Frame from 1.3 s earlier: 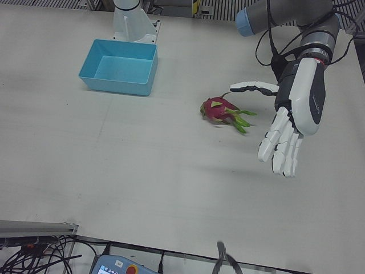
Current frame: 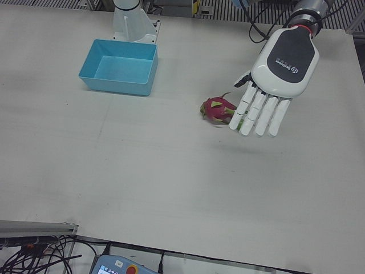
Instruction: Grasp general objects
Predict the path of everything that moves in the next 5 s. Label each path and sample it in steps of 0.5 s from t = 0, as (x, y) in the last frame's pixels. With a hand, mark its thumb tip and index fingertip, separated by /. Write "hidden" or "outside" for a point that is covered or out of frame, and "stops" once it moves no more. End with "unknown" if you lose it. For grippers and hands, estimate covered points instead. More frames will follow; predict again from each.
five-fingered robot hand: (236, 86)/(233, 127) (241, 88)/(233, 127) (246, 90)/(234, 126) (250, 92)/(234, 125) (250, 91)/(232, 122) (249, 90)/(229, 118) (252, 91)/(231, 118) (256, 91)/(236, 119) (259, 90)/(239, 122) (258, 88)/(238, 122) (256, 87)/(236, 122)

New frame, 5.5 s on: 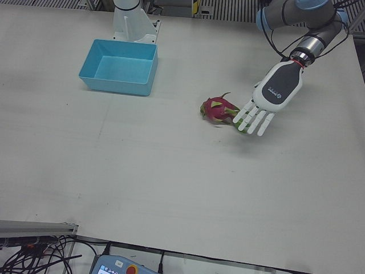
five-fingered robot hand: (255, 87)/(234, 122) (257, 84)/(237, 118) (257, 83)/(238, 114) (252, 82)/(235, 110) (245, 100)/(235, 131) (240, 115)/(236, 147) (240, 110)/(239, 134) (240, 104)/(242, 122) (239, 101)/(234, 116) (238, 97)/(225, 111) (238, 95)/(219, 107)

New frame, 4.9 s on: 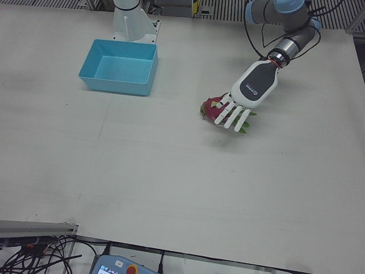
pink dragon fruit: (222, 111) (222, 111) (222, 111) (222, 111) (222, 111) (222, 111) (221, 111) (216, 110) (212, 110) stops
five-fingered robot hand: (237, 94)/(217, 107) (244, 97)/(229, 114) (250, 100)/(238, 119) (236, 96)/(218, 110) (235, 96)/(216, 112) (236, 98)/(218, 115) (232, 98)/(215, 117) (223, 97)/(206, 119) (213, 96)/(197, 120) (206, 93)/(196, 118) (200, 90)/(195, 116)

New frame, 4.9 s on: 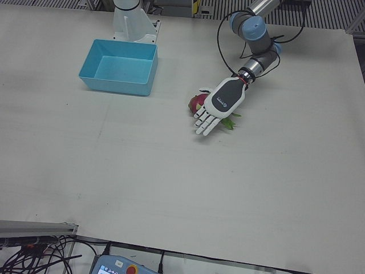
pink dragon fruit: (210, 108) (210, 108) (209, 107) (209, 106) (207, 103) (203, 97) (188, 74) (171, 51) (152, 30) (140, 29) (128, 27)
five-fingered robot hand: (200, 90)/(195, 116) (201, 92)/(194, 116) (203, 93)/(194, 115) (204, 94)/(193, 114) (202, 89)/(191, 112) (198, 80)/(187, 105) (187, 57)/(172, 77) (173, 36)/(154, 51) (158, 17)/(134, 26) (146, 15)/(122, 24) (134, 14)/(110, 23)

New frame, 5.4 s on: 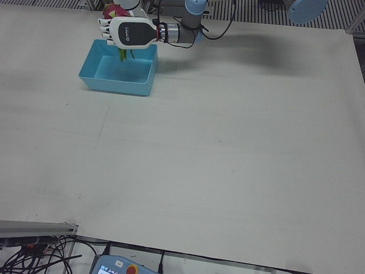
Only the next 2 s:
pink dragon fruit: (118, 26) (118, 24) (117, 22) (113, 38) (106, 66)

